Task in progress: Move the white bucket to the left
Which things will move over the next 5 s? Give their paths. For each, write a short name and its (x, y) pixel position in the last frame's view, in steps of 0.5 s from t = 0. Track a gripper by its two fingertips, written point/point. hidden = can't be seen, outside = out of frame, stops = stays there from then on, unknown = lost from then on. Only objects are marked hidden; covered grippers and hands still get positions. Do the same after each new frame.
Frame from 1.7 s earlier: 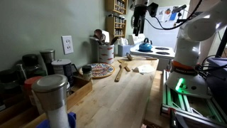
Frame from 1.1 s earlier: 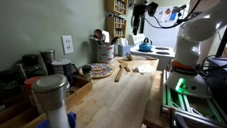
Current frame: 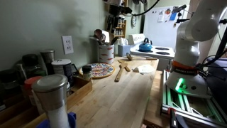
white utensil bucket with red pattern: (106, 54) (106, 54) (106, 54) (106, 54) (106, 54) (106, 54) (106, 54) (107, 54) (108, 54) (110, 53) (111, 52)
gripper: (108, 30)/(112, 33) (107, 37)/(111, 41) (107, 42)/(112, 46) (107, 44)/(111, 48) (107, 47)/(110, 50) (108, 50)/(110, 51) (109, 50)/(109, 51) (109, 50)/(110, 51) (112, 51)/(113, 52) (115, 51)/(116, 52) (115, 48)/(116, 49)

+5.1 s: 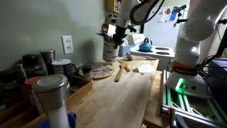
white utensil bucket with red pattern: (111, 51) (111, 50) (113, 48) (114, 47) (115, 47) (116, 47) (114, 54) (111, 62) (107, 71) (106, 73) (105, 76)
gripper: (115, 48)/(116, 48) (114, 45)/(115, 46) (118, 43)/(120, 44) (120, 40)/(122, 41) (123, 40)/(125, 40) (126, 40)/(128, 40) (127, 46)/(130, 46) (125, 55)/(127, 55) (118, 59)/(120, 59) (116, 64)/(118, 64) (114, 63)/(117, 63)

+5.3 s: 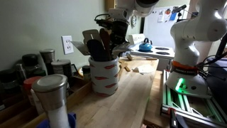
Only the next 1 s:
gripper: (109, 58)/(117, 60) (100, 44)/(116, 50) (106, 37)/(123, 43)

